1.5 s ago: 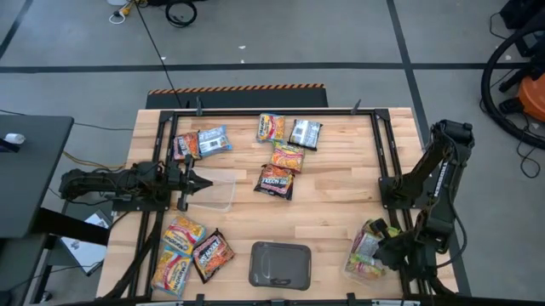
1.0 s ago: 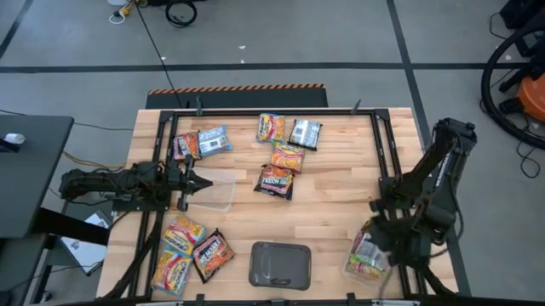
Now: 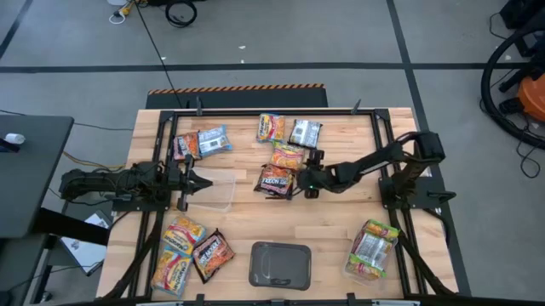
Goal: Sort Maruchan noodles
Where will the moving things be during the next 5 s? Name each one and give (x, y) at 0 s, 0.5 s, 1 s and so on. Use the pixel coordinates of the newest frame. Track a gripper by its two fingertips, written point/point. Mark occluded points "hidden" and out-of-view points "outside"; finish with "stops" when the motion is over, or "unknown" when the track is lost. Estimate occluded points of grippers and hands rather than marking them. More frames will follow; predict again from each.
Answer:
green and pink noodle packet: (287, 156) (288, 161) (289, 165) (299, 184) (327, 234) (353, 270) (357, 274) (361, 271) (369, 261) (367, 264) (366, 264)
robot's right gripper: (303, 174)/(304, 163) (298, 169)/(299, 160) (298, 164)/(299, 164) (314, 176)/(314, 176) (341, 231)/(340, 231) (371, 259)/(371, 259) (367, 261)/(367, 260) (378, 273)/(378, 272) (388, 251)/(387, 251) (386, 264)/(386, 263) (386, 264)/(382, 256)

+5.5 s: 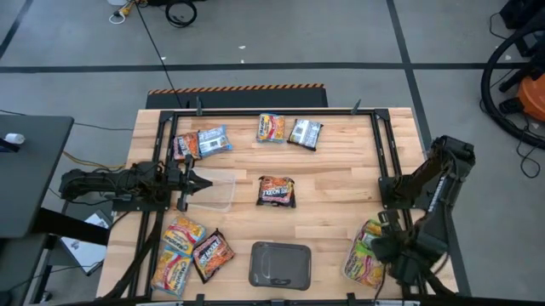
green and pink noodle packet: (365, 264) (365, 264) (365, 266) (363, 270) (361, 271) (361, 271) (367, 263) (368, 261) (369, 261) (373, 263) (380, 266)
clear plastic container: (368, 254) (368, 254) (368, 254) (368, 254) (368, 256) (368, 256) (371, 247) (372, 246) (373, 246) (376, 248) (380, 251)
green noodle packet with white label: (371, 249) (371, 249) hidden (370, 247) (370, 248) (370, 248) (374, 236) (374, 235) (376, 235) (379, 237) (381, 239)
green and yellow noodle packet: (380, 232) (380, 232) (380, 232) (379, 234) (378, 235) (378, 235) (381, 221) (381, 221) (383, 223) stops
robot's right gripper: (390, 247)/(387, 237) (385, 260)/(381, 246) (385, 265)/(383, 257) (383, 262)/(383, 261) (396, 261)/(387, 249) (392, 255)/(384, 245) (390, 236)/(390, 235) (392, 244)/(390, 240) (346, 230)/(347, 222) (351, 244)/(352, 236) (348, 245)/(346, 238)

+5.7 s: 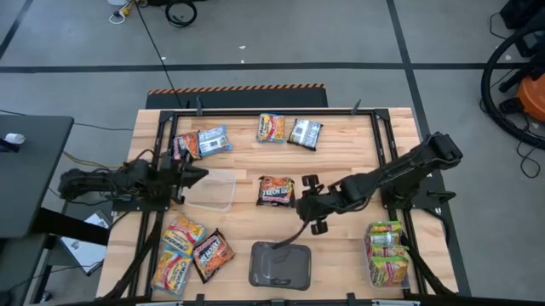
black and orange noodle packet: (276, 191) (276, 191) (276, 191) (276, 191) (276, 191) (274, 193) (275, 197) (280, 203) (280, 203) hidden hidden
robot's left gripper: (209, 172)/(208, 174) (228, 172)/(228, 172) (268, 180)/(268, 181) (298, 185)/(299, 192) (292, 186)/(295, 196) (288, 190)/(289, 194) (290, 189)/(290, 189) (290, 192)/(290, 192) (295, 199)/(295, 209) (297, 198)/(297, 209) (293, 200)/(293, 204)
robot's right gripper: (300, 210)/(298, 202) (301, 202)/(300, 194) (322, 211)/(322, 203) (332, 217)/(332, 209) (327, 216)/(328, 208) (324, 221)/(325, 213) stops

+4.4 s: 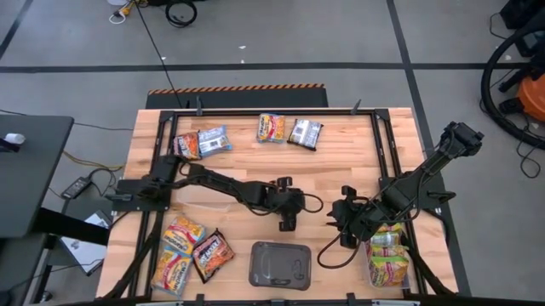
black and orange noodle packet: hidden hidden (278, 201) (280, 211) (284, 253) (293, 252) (298, 265) (296, 275) (299, 266) (298, 260) (298, 259)
robot's left gripper: (298, 199)/(299, 209) (293, 200)/(293, 207) (291, 196)/(291, 196) (294, 200)/(294, 200) (300, 248)/(300, 248) (309, 255)/(309, 255) (311, 270)/(311, 270) (310, 273)/(310, 273) (316, 261)/(316, 261) (311, 256)/(311, 256) (312, 248)/(312, 248)
robot's right gripper: (327, 224)/(328, 216) (327, 224)/(328, 216) (328, 226)/(328, 218) (328, 226)/(328, 219) (331, 236)/(331, 228) (335, 243)/(334, 235) (337, 248)/(336, 239) stops

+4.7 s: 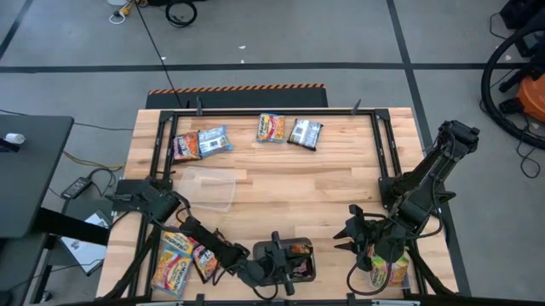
black noodle packet with white label: (305, 134) (305, 134) (305, 134) (305, 134) (305, 135) (303, 139) (302, 144) (297, 176) (294, 193) (292, 200) (282, 228)
robot's left gripper: (310, 254)/(310, 254) (311, 248)/(311, 250) (309, 251)/(311, 258) (266, 263)/(266, 270) (239, 239)/(240, 243) (237, 225)/(238, 225) (258, 210)/(259, 214) (274, 178)/(278, 192) (293, 184)/(293, 203) (293, 192)/(293, 200) (279, 222)/(275, 231)
robot's right gripper: (335, 247)/(334, 239) (333, 250)/(333, 241) (329, 244)/(328, 236) (306, 175)/(310, 166) (304, 154)/(308, 143) (301, 145)/(303, 138) (300, 146)/(300, 146) (297, 180)/(297, 180) (294, 192)/(294, 192) (291, 194)/(291, 190) (308, 194)/(306, 185)

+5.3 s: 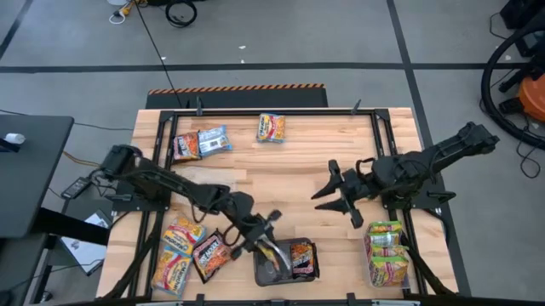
black noodle packet with white label: (272, 254) (279, 256) (279, 252) (278, 257) (272, 256) (266, 257) (266, 260) (265, 261) stops
robot's left gripper: (279, 253)/(272, 260) (283, 258)/(275, 262) (286, 255)/(277, 258) (282, 260)/(273, 262) (277, 257)/(268, 258) (269, 259)/(260, 260) (273, 261)/(263, 263) (272, 261)/(258, 264) (266, 259)/(253, 264) (241, 255)/(230, 266) (229, 243)/(225, 256)
robot's right gripper: (314, 208)/(311, 199) (307, 222)/(304, 214) (316, 218)/(311, 209) (314, 210)/(310, 201) (314, 211)/(310, 202) (313, 211)/(310, 202) (313, 211)/(310, 201) (313, 211)/(310, 202) (313, 212)/(310, 202) stops

